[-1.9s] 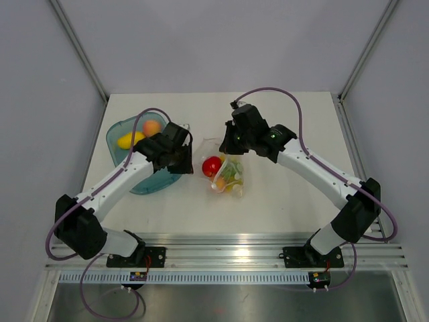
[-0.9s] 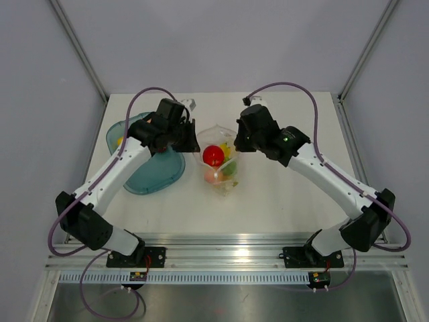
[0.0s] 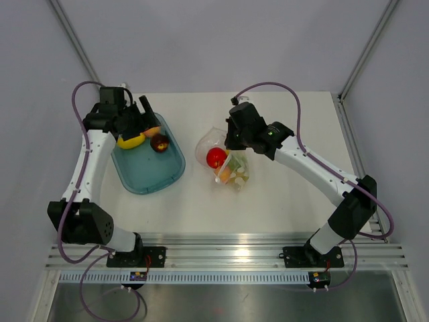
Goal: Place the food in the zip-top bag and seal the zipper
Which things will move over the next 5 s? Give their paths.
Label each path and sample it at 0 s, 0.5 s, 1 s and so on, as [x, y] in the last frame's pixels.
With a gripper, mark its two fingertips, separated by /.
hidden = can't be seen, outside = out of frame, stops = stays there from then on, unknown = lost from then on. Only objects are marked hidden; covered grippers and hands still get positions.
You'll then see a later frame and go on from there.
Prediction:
clear zip-top bag: [222, 158] [218, 160] [214, 162] [213, 163] [215, 164] [217, 166] [217, 166] [221, 166] [225, 166] stops
dark purple fruit: [160, 143] [160, 143] [156, 145] [152, 129] [189, 147] [214, 164] [225, 166] [231, 167] [237, 167] stops
red apple: [217, 158] [212, 159] [207, 161] [206, 162] [206, 163] [208, 164] [209, 164] [212, 164] [215, 163] stops
peach: [225, 174] [219, 175] [215, 177] [214, 178] [215, 178] [216, 181] [216, 182] [218, 182] [223, 182] stops
yellow bananas: [231, 160] [227, 160] [223, 161] [223, 161] [223, 163] [225, 164] [225, 164] [226, 166] [223, 167] [220, 170] [220, 170]
robot's left gripper: [141, 134]/[160, 124] [146, 148]/[161, 135] [150, 151]/[162, 140] [145, 131]/[158, 120] [189, 148]/[204, 145] [201, 158]/[220, 154] [183, 148]/[206, 145] [196, 162]/[197, 162] [208, 162]/[208, 162] [211, 158]/[211, 158] [211, 159]/[211, 159]
robot's right gripper: [226, 143]/[226, 143] [224, 143]/[224, 143] [224, 143]/[224, 143] [223, 143]/[223, 143] [224, 147]/[224, 147] [227, 146]/[227, 146] [228, 148]/[228, 148] [231, 149]/[233, 149] [238, 148]/[253, 146] [239, 192]/[252, 183] [229, 184]/[241, 178]

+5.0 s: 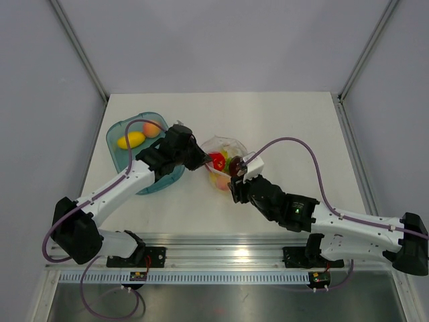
clear zip-top bag: [225, 163] [225, 163] [225, 162] [227, 162] [232, 167] [240, 177] [244, 176] [241, 168] [234, 165] [233, 166] [226, 163]
dark purple fruit: [238, 166] [238, 166] [239, 166] [239, 165] [243, 168] [251, 175] [252, 171] [247, 162] [239, 158] [238, 158] [230, 155]
red apple: [216, 162] [216, 161] [216, 161] [216, 160] [220, 165] [227, 180] hidden [235, 181] [225, 179] [223, 179] [217, 175]
peach: [225, 182] [225, 181] [225, 181] [225, 180] [230, 183] [243, 194] [246, 191] [252, 178] [245, 176] [244, 177] [237, 175]
yellow bananas: [220, 170] [220, 170] [219, 170] [219, 170] [225, 187] [238, 202] [240, 200] [243, 192] [240, 189] [239, 190] [233, 183]
robot's left gripper: [211, 159]/[211, 159] [212, 158]/[212, 158] [212, 157]/[212, 157] [213, 157]/[213, 157] [203, 158]/[217, 152] [226, 153]/[233, 167] [233, 182]/[236, 194] [236, 175]/[240, 185] [212, 142]/[221, 147] [209, 143]/[219, 147] [200, 142]/[200, 142]
robot's right gripper: [229, 183]/[240, 177] [228, 181]/[237, 177] [231, 184]/[241, 180] [236, 181]/[236, 181] [243, 177]/[244, 177] [253, 183]/[253, 183] [255, 179]/[255, 179] [255, 158]/[255, 158] stops

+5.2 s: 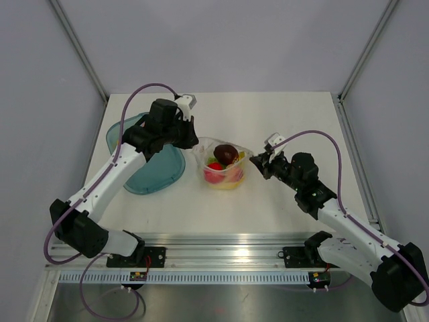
clear zip-top bag: [223, 162] [229, 164] [226, 170] [226, 176] [226, 177] [225, 173] [224, 168] stops
dark purple fruit: [226, 154] [237, 157] [233, 162] [233, 170] [234, 172] [234, 166] [232, 160] stops
peach: [233, 174] [237, 176] [232, 180] [230, 184] [231, 185] [231, 179] [233, 173] stops
yellow bananas: [229, 180] [238, 187] [234, 189] [232, 193] [234, 194] [235, 189] stops
robot's left gripper: [197, 141]/[197, 141] [201, 130]/[213, 139] [239, 146]/[241, 164] [247, 158]/[246, 173] [245, 167]/[245, 167] [243, 155]/[243, 155] [243, 150]/[243, 150] [242, 150]/[242, 150] [242, 150]/[242, 152] [245, 143]/[247, 153] [244, 151]/[245, 158]
robot's right gripper: [251, 156]/[252, 156] [246, 155]/[246, 155] [241, 166]/[241, 166] [242, 170]/[242, 170] [244, 169]/[245, 167] [255, 163]/[266, 154] [245, 164]/[253, 155] [241, 158]/[247, 148] [241, 152]/[241, 152] stops

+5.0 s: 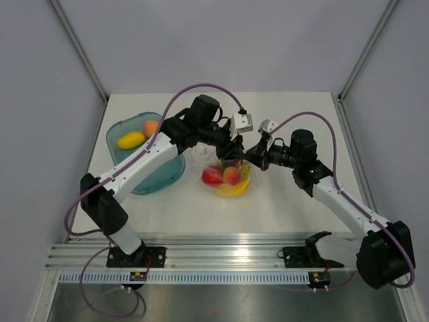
clear zip-top bag: [223, 170] [224, 169] [228, 170] [234, 170] [241, 166] [246, 160] [246, 159] [257, 137] [254, 129] [250, 128] [250, 128]
dark purple fruit: [231, 162] [232, 162] [235, 161] [238, 160] [240, 155] [245, 149] [246, 149] [256, 128] [250, 120] [246, 120] [245, 119]
red apple: [212, 176] [214, 177] [218, 177] [224, 176] [231, 174] [239, 169] [240, 168] [250, 145] [249, 134] [246, 132] [246, 132]
peach: [232, 176] [233, 176] [238, 175] [244, 172] [250, 167] [258, 160] [259, 159] [270, 139] [265, 129] [261, 127] [261, 127]
yellow bananas: [235, 187] [236, 187] [241, 186] [247, 184] [254, 180] [261, 173] [262, 173] [264, 153] [253, 146] [248, 146] [247, 146]
robot's left gripper: [244, 151]/[245, 157] [246, 154]/[246, 154] [242, 153]/[242, 154] [232, 153]/[232, 153] [217, 154]/[217, 155] [209, 157]/[209, 157] [203, 160]/[203, 160] [218, 134]/[218, 134] [233, 130]/[242, 146] [194, 128]/[213, 140] [151, 149]/[176, 152]
robot's right gripper: [241, 155]/[241, 155] [241, 155]/[241, 155] [246, 154]/[246, 154] [252, 151]/[252, 151] [261, 141]/[261, 141] [269, 133]/[269, 133] [271, 132]/[271, 132] [284, 117]/[284, 117] [294, 123]/[314, 124] [326, 122]/[348, 137] [324, 140]/[344, 156]

